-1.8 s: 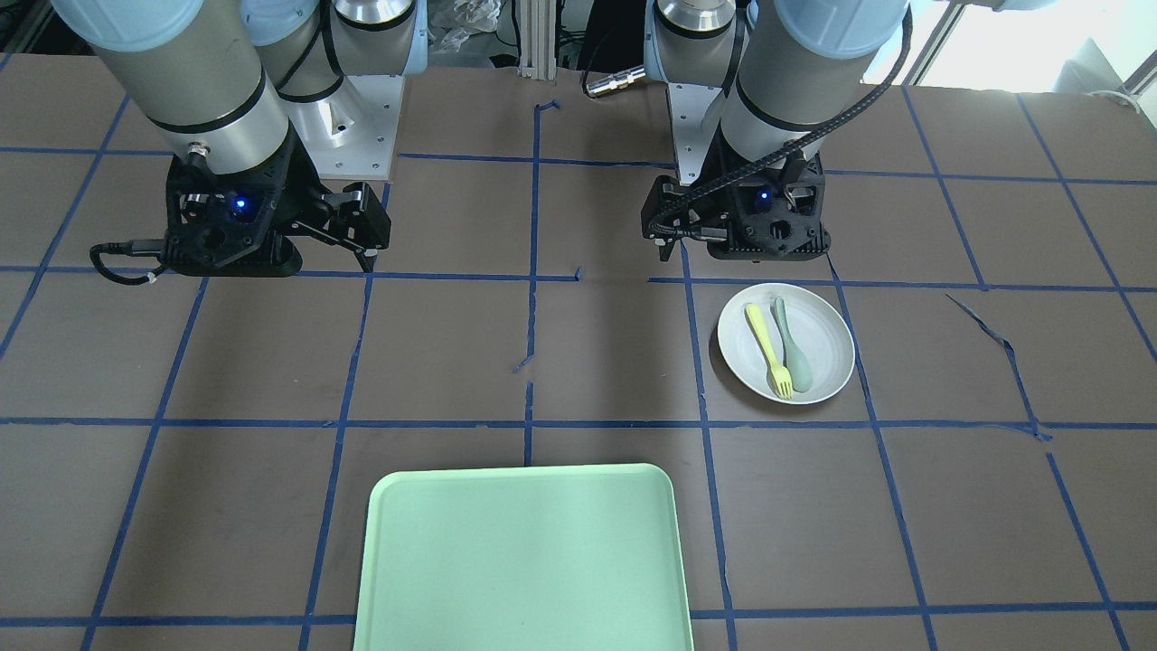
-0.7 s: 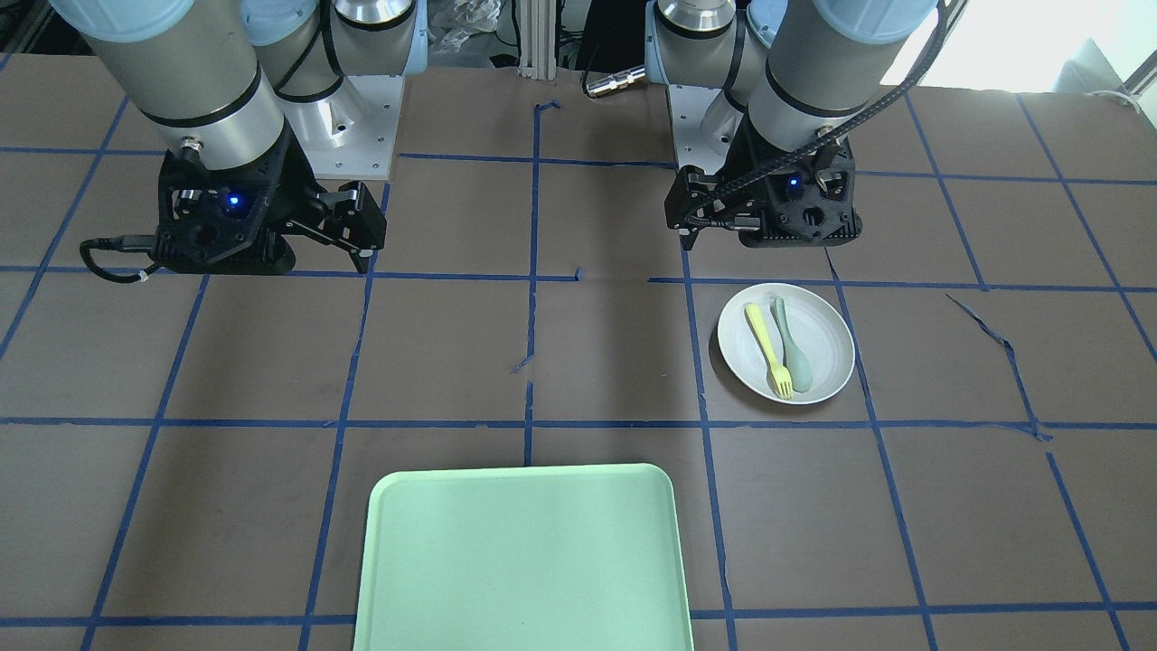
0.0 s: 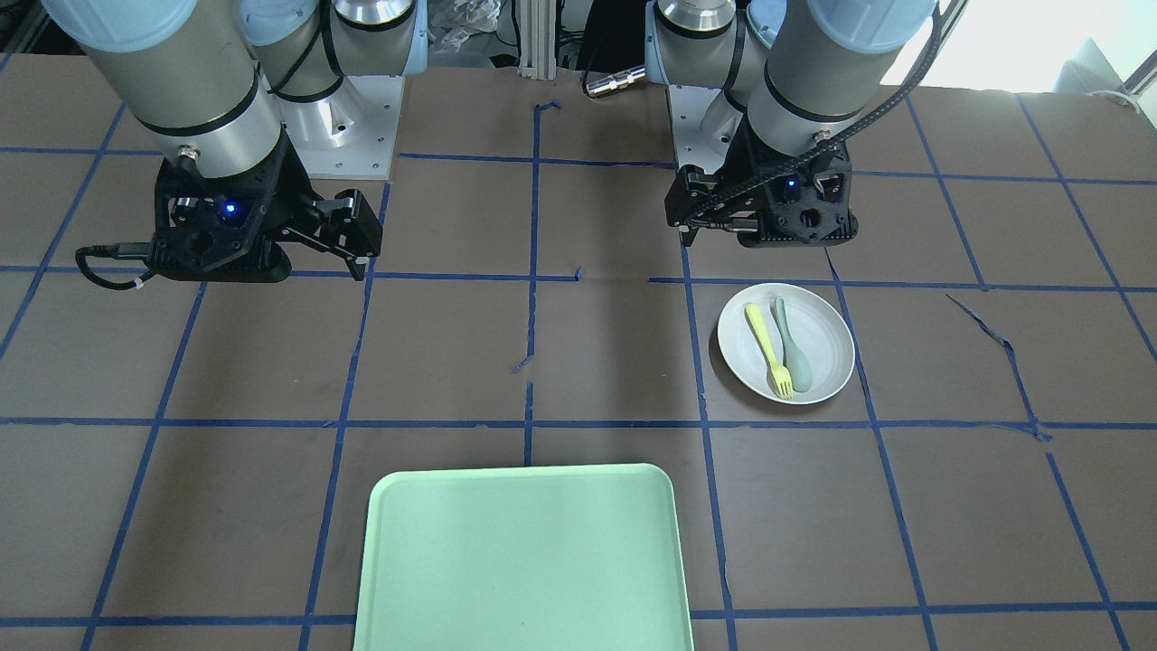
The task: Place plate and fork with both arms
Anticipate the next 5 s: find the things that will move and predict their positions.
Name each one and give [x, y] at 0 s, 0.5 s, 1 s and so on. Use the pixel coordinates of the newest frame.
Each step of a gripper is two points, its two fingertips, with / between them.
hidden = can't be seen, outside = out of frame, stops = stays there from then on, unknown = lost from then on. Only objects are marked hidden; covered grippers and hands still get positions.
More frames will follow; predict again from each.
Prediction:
white round plate: [786, 344] [786, 344] [786, 344] [786, 344] [786, 344] [786, 344] [786, 344] [786, 344] [783, 359] [777, 383] [771, 407]
yellow plastic fork: [768, 351] [768, 351] [768, 351] [768, 351] [768, 351] [768, 351] [768, 351] [768, 351] [765, 366] [761, 389] [756, 412]
pale green spoon: [792, 345] [792, 345] [792, 345] [792, 345] [792, 345] [792, 345] [792, 345] [792, 345] [788, 358] [783, 378] [778, 398]
robot's left gripper: [769, 238]/[688, 242] [769, 239]/[688, 243] [770, 237]/[689, 240] [821, 256]/[742, 261] [909, 322]/[843, 324] [902, 353]/[854, 347] [864, 350]/[825, 342] [852, 342]/[824, 335] [845, 341]/[840, 340] [855, 349]/[853, 349] [845, 380]/[843, 380]

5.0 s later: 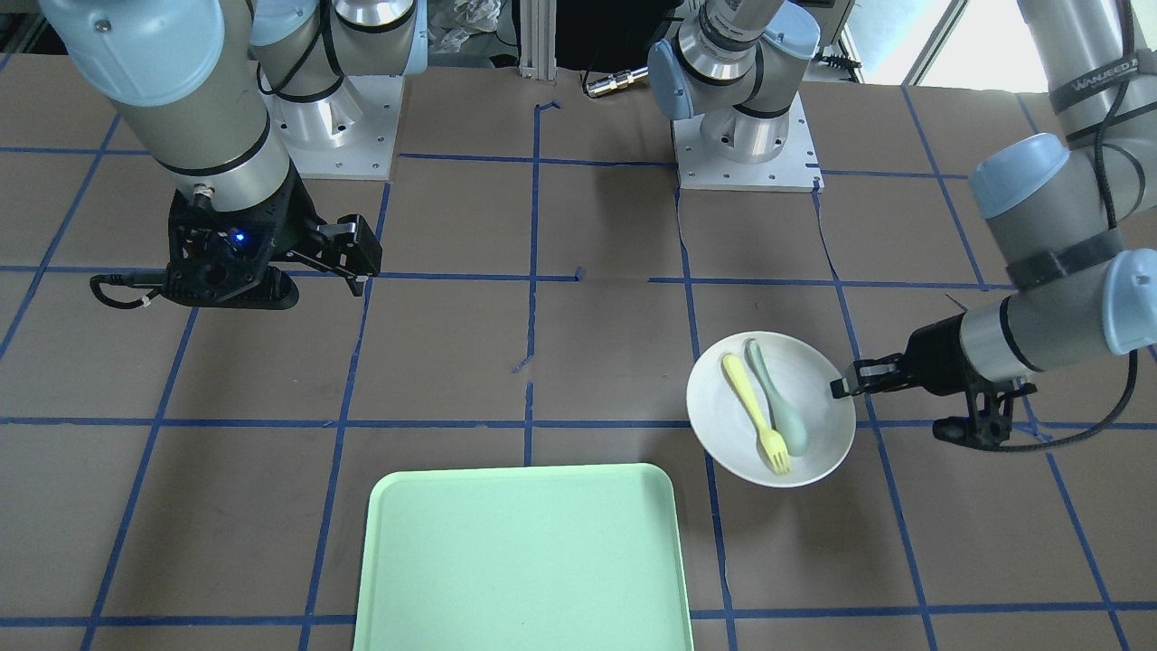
white round plate: [770, 409] [653, 496] [568, 551] [539, 549] [523, 548] stops
yellow plastic fork: [756, 414] [642, 503] [559, 557] [529, 554] [513, 552] [513, 552] [513, 552] [514, 552] [516, 553] [513, 557] [497, 569]
pale green spoon: [777, 400] [665, 485] [583, 538] [554, 536] [539, 535] stops
robot's left gripper: [836, 389]/[834, 389] [718, 494]/[716, 495] [632, 537]/[629, 537] [602, 531]/[599, 532] [629, 542]/[590, 542] [797, 477]/[725, 469] [870, 432]/[799, 419] stops
robot's right gripper: [357, 288]/[266, 285] [359, 293]/[268, 290] [360, 299]/[271, 296] [361, 300]/[272, 297] [365, 333]/[275, 331] [410, 448]/[342, 452] [489, 508]/[441, 516] [507, 533]/[467, 542] [521, 529]/[486, 537] [525, 526]/[491, 534] [511, 530]/[500, 532]

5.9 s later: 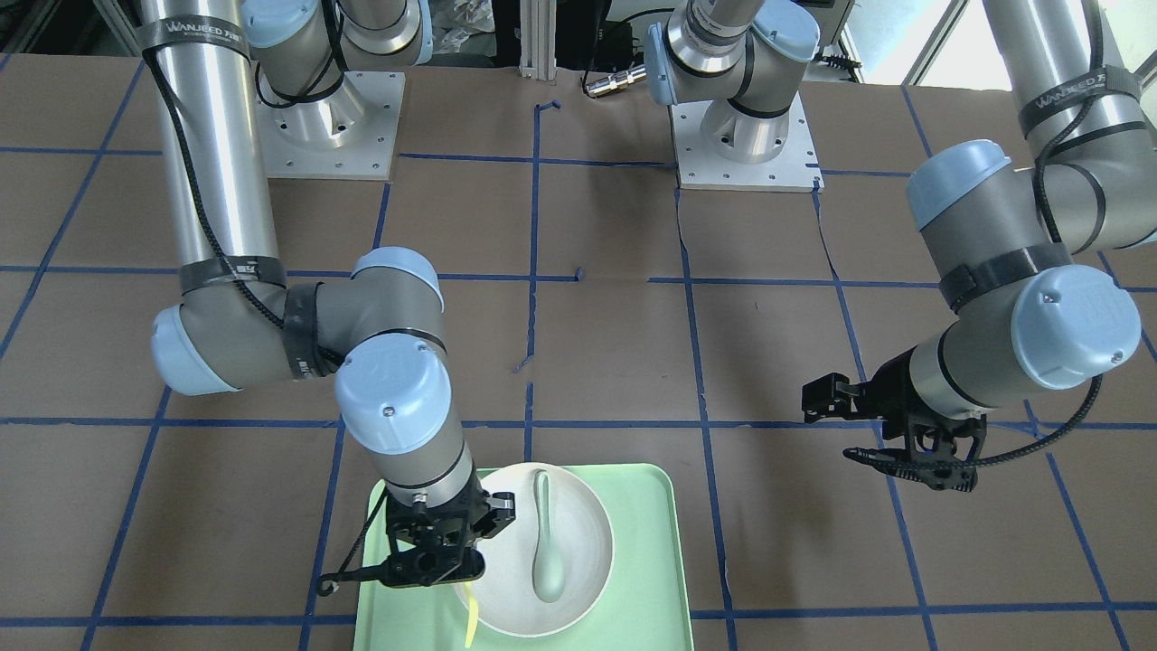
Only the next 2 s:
yellow plastic fork: [470, 590] [415, 598] [406, 593] [400, 587] [396, 582]
robot's left gripper: [880, 430]/[809, 416] [877, 430]/[806, 416] [877, 429]/[805, 414] [889, 398]/[811, 390] [840, 324]/[758, 326]
robot's right gripper: [473, 543]/[463, 544] [416, 559]/[407, 560] [424, 545]/[384, 546] [417, 457]/[334, 459] [379, 337]/[287, 335]

